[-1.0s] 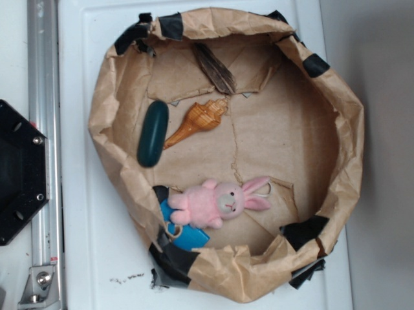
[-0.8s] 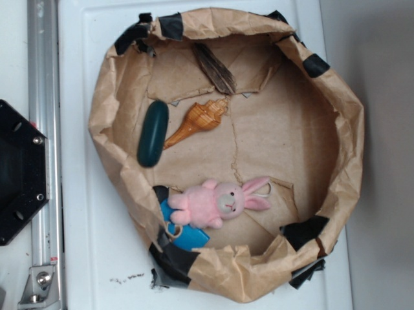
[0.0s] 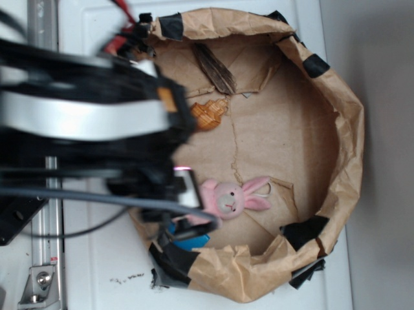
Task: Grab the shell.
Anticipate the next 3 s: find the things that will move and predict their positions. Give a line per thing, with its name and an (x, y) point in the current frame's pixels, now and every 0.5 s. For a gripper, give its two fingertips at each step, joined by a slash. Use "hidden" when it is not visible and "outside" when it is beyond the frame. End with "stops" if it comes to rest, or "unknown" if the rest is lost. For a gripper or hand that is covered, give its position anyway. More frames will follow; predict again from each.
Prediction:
orange spiral shell: (200, 120) (200, 120) (204, 123) (206, 129) (214, 133) (223, 135) (228, 137)
robot's right gripper: (183, 111)/(202, 185) (209, 100)/(229, 156) (230, 93)/(246, 142) (234, 105)/(243, 133) (235, 106)/(243, 134) (251, 110)/(261, 143) (273, 110)/(284, 153)

